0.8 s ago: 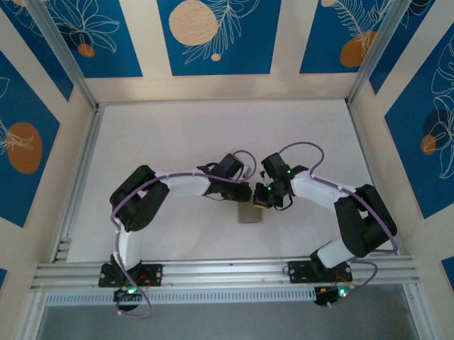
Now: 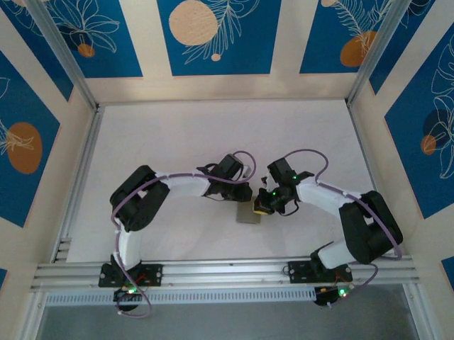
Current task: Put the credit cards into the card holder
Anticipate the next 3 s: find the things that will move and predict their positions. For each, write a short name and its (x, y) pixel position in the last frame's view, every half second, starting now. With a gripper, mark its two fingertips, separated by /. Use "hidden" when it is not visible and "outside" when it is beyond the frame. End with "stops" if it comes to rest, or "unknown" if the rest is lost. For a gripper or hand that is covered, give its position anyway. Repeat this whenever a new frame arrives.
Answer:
robot's left gripper: (249, 199)/(251, 199) (250, 199)/(251, 199) (250, 198)/(251, 199) (218, 181)/(235, 180) (135, 164)/(162, 163) (127, 166)/(152, 165) (131, 161)/(156, 161)
robot's right gripper: (255, 210)/(255, 211) (253, 209)/(254, 210) (251, 210)/(252, 211) (251, 178)/(275, 182) (301, 168)/(328, 172) (298, 163)/(322, 165) (287, 162)/(310, 161)

